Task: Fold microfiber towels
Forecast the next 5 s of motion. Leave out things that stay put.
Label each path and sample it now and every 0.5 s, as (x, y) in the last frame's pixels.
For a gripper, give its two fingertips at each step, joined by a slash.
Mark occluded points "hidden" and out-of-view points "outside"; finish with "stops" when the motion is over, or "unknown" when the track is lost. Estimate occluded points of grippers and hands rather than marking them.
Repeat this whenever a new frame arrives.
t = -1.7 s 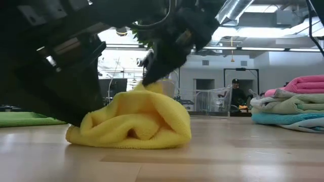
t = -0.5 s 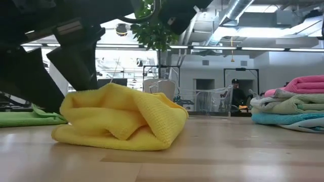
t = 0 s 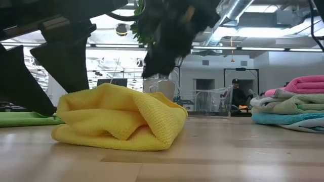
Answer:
yellow microfiber towel: (123, 117) (121, 117) (120, 119) (116, 121) (114, 122) (116, 122) (119, 122) (121, 121) (120, 122) (118, 124) (134, 125)
robot's left gripper: (54, 105)/(86, 99) (87, 42)/(114, 26) (92, 111)/(116, 103) (85, 125)/(105, 118) (81, 119)/(102, 111) (91, 70)/(112, 59) (99, 53)/(116, 44) (110, 105)/(131, 97) (127, 81)/(145, 67) (117, 119)/(136, 111) (142, 129)/(152, 124)
robot's right gripper: (148, 65)/(145, 72) (137, 108)/(136, 109) (146, 63)/(145, 67) (170, 65)/(168, 68) (160, 103)/(160, 103) (170, 82)/(170, 82) (223, 53)/(221, 64) (214, 62)/(222, 79) (210, 62)/(219, 78) (211, 61)/(221, 77) (221, 75)/(234, 92)

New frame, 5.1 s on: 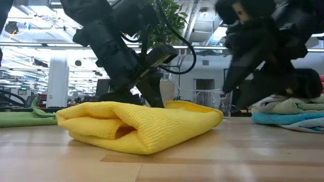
yellow microfiber towel: (138, 125) (136, 125) (160, 118) (251, 101) (271, 69) (289, 67) (301, 75) (299, 81) (299, 82) (300, 85) (301, 86)
robot's left gripper: (145, 136)/(155, 130) (157, 133)/(162, 130) (173, 122)/(173, 122) (215, 76)/(215, 76) (232, 47)/(232, 47) (262, 58)/(262, 58) (264, 75)/(264, 75) (258, 65)/(262, 60) (275, 21)/(281, 10) (290, 70)/(302, 62) (284, 85)/(295, 78)
robot's right gripper: (225, 90)/(239, 105) (193, 122)/(211, 137) (203, 128)/(205, 129) (259, 75)/(259, 75) (288, 46)/(288, 46) (304, 45)/(305, 46) (317, 70)/(318, 71) (311, 71)/(316, 72) (289, 45)/(294, 50) (290, 67)/(294, 69) (295, 97)/(298, 95)

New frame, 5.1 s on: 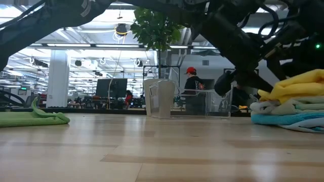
green microfiber towel: (25, 118) (25, 118) (25, 118) (25, 118) (25, 118) (25, 118) (25, 118) (25, 118) (34, 118) (48, 119) (63, 120)
robot's left gripper: (282, 87)/(293, 81) (263, 95)/(274, 90) (248, 27)/(257, 17) outside (24, 1)/outside outside outside outside outside outside outside
robot's right gripper: (295, 101)/(298, 100) (299, 107)/(301, 105) (290, 76)/(293, 74) (264, 24)/(269, 35) (230, 30)/(233, 44) (163, 8)/(166, 25) (73, 57)/(84, 65) (61, 103)/(73, 104) (76, 128)/(83, 128) (139, 105)/(139, 105) (163, 97)/(163, 97)

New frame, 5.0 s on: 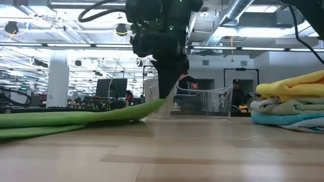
green microfiber towel: (63, 120) (65, 121) (70, 110) (93, 83) (107, 79) (119, 109) (136, 121) (149, 131) stops
robot's left gripper: outside outside outside outside (29, 46)/(29, 46) outside outside (26, 49)/(37, 37) (65, 91)/(80, 82) (61, 134)/(76, 129) (61, 140)/(77, 135)
robot's right gripper: (163, 97)/(163, 97) (165, 104)/(165, 104) (167, 85)/(167, 85) (187, 38)/(187, 38) (207, 41)/(207, 41) (268, 81)/(268, 81) outside (249, 74)/(248, 83) (237, 110)/(236, 113) (246, 121)/(246, 122) (249, 91)/(246, 94)

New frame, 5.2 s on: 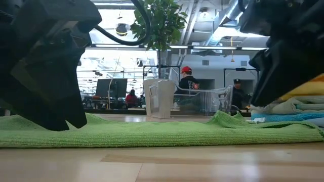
robot's left gripper: (61, 140)/(77, 135) (62, 139)/(78, 134) (62, 138)/(78, 134) (63, 138)/(79, 133) (63, 137)/(79, 133) (65, 137)/(81, 132) (66, 137)/(81, 133) (63, 138)/(77, 135) (57, 139)/(70, 135) (52, 140)/(66, 136) (52, 140)/(66, 136)
robot's right gripper: (257, 103)/(252, 103) (226, 113)/(224, 112) (218, 123)/(218, 121) (229, 122)/(229, 122) (225, 94)/(224, 95) (215, 129)/(217, 126) (224, 117)/(224, 117) (236, 117)/(235, 116) (246, 115)/(246, 114) (246, 78)/(246, 80) (251, 85)/(251, 86)

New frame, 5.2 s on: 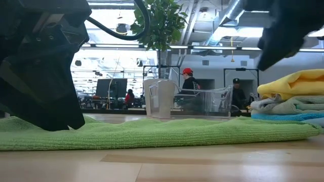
green microfiber towel: (149, 133) (147, 133) (147, 133) (146, 132) (149, 132) (134, 136) (134, 136) (132, 136) (123, 135) (121, 135) (114, 135)
robot's left gripper: (52, 140)/(66, 136) (53, 140)/(67, 136) (53, 140)/(66, 136) (51, 141)/(64, 137) (47, 143)/(59, 140) (10, 133)/(8, 133) (19, 116)/(18, 113) (35, 111)/(39, 108) (52, 108)/(59, 105) (61, 106)/(69, 102) (68, 104)/(77, 101)
robot's right gripper: (258, 64)/(255, 71) (312, 128)/(311, 128) outside (300, 136)/(299, 135) outside/(323, 133) (296, 89)/(294, 90) (286, 129)/(282, 131) (284, 142)/(283, 142) (241, 87)/(241, 87) (189, 60)/(189, 61) (137, 65)/(137, 67)

